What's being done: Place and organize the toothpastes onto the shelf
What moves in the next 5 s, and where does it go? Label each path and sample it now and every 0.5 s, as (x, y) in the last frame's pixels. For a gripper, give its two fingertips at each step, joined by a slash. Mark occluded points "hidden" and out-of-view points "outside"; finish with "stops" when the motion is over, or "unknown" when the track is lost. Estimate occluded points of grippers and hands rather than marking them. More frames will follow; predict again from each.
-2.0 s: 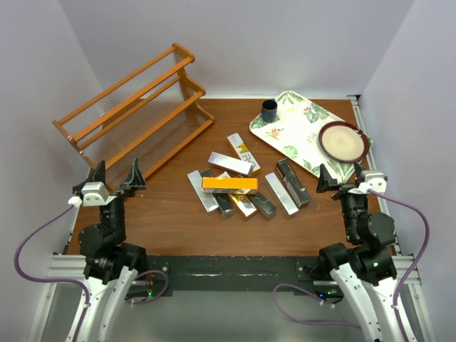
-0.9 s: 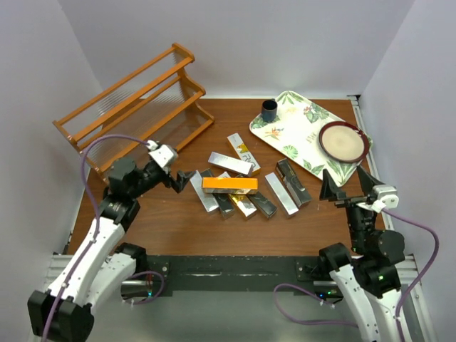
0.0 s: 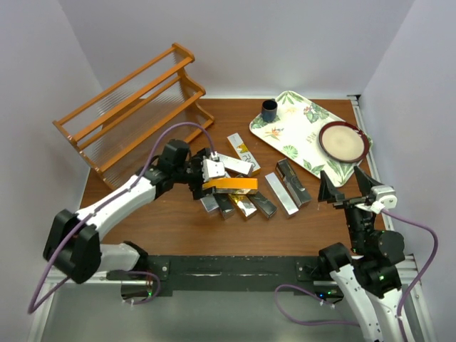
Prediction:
orange and white toothpaste box: (229, 185) (229, 185) (229, 185) (228, 177) (200, 148) (190, 147) (189, 134) (188, 123) stops
robot's left gripper: (212, 167)/(215, 192) (216, 173)/(217, 195) (217, 179)/(218, 194) (213, 177)/(215, 188) (187, 162)/(198, 165) (183, 155)/(193, 153) (185, 140)/(193, 135) (186, 129)/(193, 124) (186, 130)/(195, 123) (182, 134)/(199, 123) (191, 134)/(213, 124)

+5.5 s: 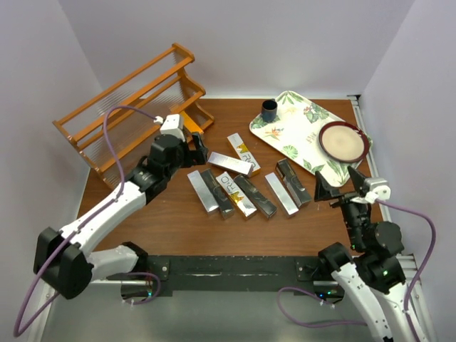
orange and white toothpaste box: (236, 194) (236, 194) (236, 194) (236, 194) (236, 194) (236, 195) (235, 195) (238, 194) (243, 182) (247, 171) (248, 170)
robot's left gripper: (183, 151)/(207, 150) (182, 160)/(205, 167) (172, 160)/(196, 170) (163, 157)/(189, 166) (161, 157)/(187, 165) (162, 157)/(187, 165) (162, 157)/(188, 166) (168, 159)/(192, 168) (201, 166)/(223, 177) (232, 179)/(254, 193) (235, 177)/(258, 185)
robot's right gripper: (316, 170)/(347, 165) (269, 170)/(292, 162) (248, 186)/(269, 177) (222, 182)/(237, 173) (221, 181)/(234, 172) (220, 190)/(232, 180) (220, 189)/(229, 182) (221, 178)/(232, 173) (242, 156)/(253, 159) (251, 149)/(258, 155) (251, 152)/(258, 158)

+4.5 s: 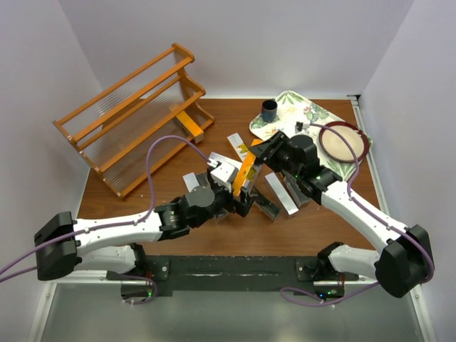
orange and white toothpaste box: (248, 170) (247, 170) (247, 170) (245, 170) (219, 169) (177, 159) (168, 154) (164, 152) (161, 150) stops
robot's left gripper: (235, 180)/(256, 194) (236, 178)/(258, 186) (236, 182)/(254, 187) (236, 183)/(247, 186) (211, 183)/(221, 184) (174, 174)/(185, 172) (165, 164)/(175, 160) (160, 158)/(168, 153) (156, 159)/(164, 154) (155, 159)/(164, 154) (153, 159)/(166, 151)
robot's right gripper: (251, 149)/(258, 155) (251, 152)/(258, 158) (248, 151)/(255, 157) (245, 151)/(252, 157) (247, 147)/(261, 157) (266, 144)/(287, 150) (280, 147)/(304, 149) (283, 153)/(308, 153) stops

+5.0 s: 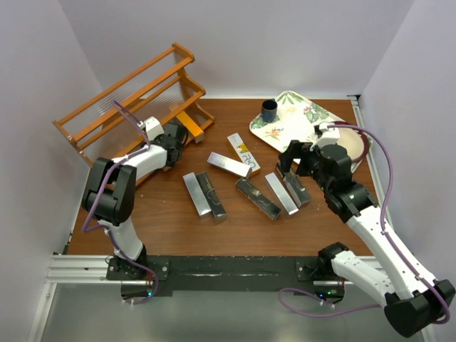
orange and white toothpaste box: (244, 154) (244, 154) (244, 154) (244, 154) (244, 154) (244, 154) (244, 154) (244, 154) (251, 150) (258, 151) (255, 163)
robot's left gripper: (153, 159)/(166, 151) (155, 153)/(164, 148) (156, 154)/(167, 146) (153, 150)/(169, 137) (151, 146)/(173, 136) (152, 153)/(177, 157) (160, 154)/(184, 162) (162, 155)/(186, 164) (164, 155)/(188, 165) (173, 157)/(195, 167) (214, 170)/(234, 181)
robot's right gripper: (280, 155)/(305, 155) (279, 155)/(304, 155) (278, 156)/(303, 155) (273, 159)/(297, 157) (261, 147)/(285, 144) (243, 139)/(265, 134) (228, 149)/(247, 143) (234, 149)/(244, 145) (239, 140)/(249, 136) (250, 136)/(262, 136) (253, 147)/(262, 152)

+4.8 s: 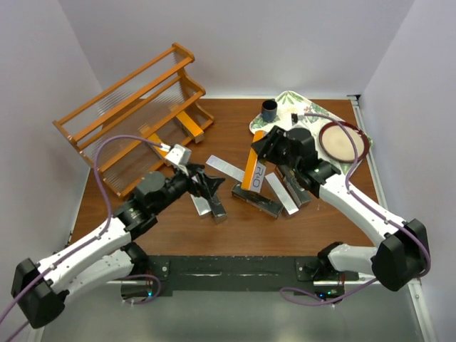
orange and white toothpaste box: (256, 162) (253, 165) (252, 165) (249, 167) (214, 167) (165, 167) (146, 171) hidden (131, 176) stops
robot's left gripper: (205, 166)/(224, 177) (230, 173)/(251, 183) (236, 175)/(252, 181) (239, 179)/(249, 182) (205, 179)/(216, 179) (160, 183)/(171, 180) (139, 184)/(150, 179) (130, 180)/(139, 175) (122, 177)/(132, 172) (126, 181)/(135, 175) (127, 187)/(138, 181)
robot's right gripper: (253, 145)/(263, 149) (253, 148)/(260, 155) (251, 148)/(257, 154) (248, 146)/(259, 157) (257, 146)/(274, 155) (271, 149)/(293, 156) (276, 149)/(300, 155) (281, 154)/(305, 158) stops

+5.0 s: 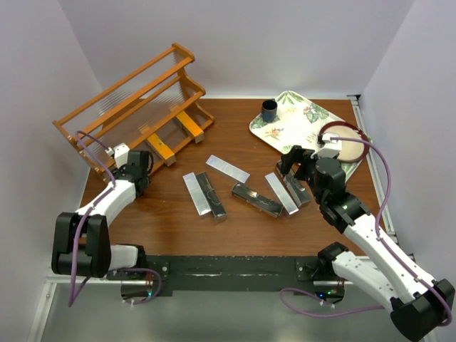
black toothpaste box: (211, 197) (211, 197) (211, 197) (211, 197) (211, 197) (211, 197) (212, 197) (213, 196) (212, 195) (210, 188) (195, 142)
robot's left gripper: (127, 187)/(138, 181) (124, 188)/(145, 177) (137, 177)/(162, 168) (186, 187)/(210, 185) (208, 209)/(229, 207) (215, 211)/(232, 209) (214, 209)/(233, 206) (215, 208)/(229, 206) (211, 211)/(222, 210) (204, 205)/(215, 205) (188, 159)/(200, 159)
robot's right gripper: (283, 155)/(308, 158) (282, 155)/(308, 158) (276, 159)/(301, 160) (270, 164)/(295, 163) (269, 164)/(293, 162) (270, 167)/(294, 165) (269, 169)/(293, 166) stops

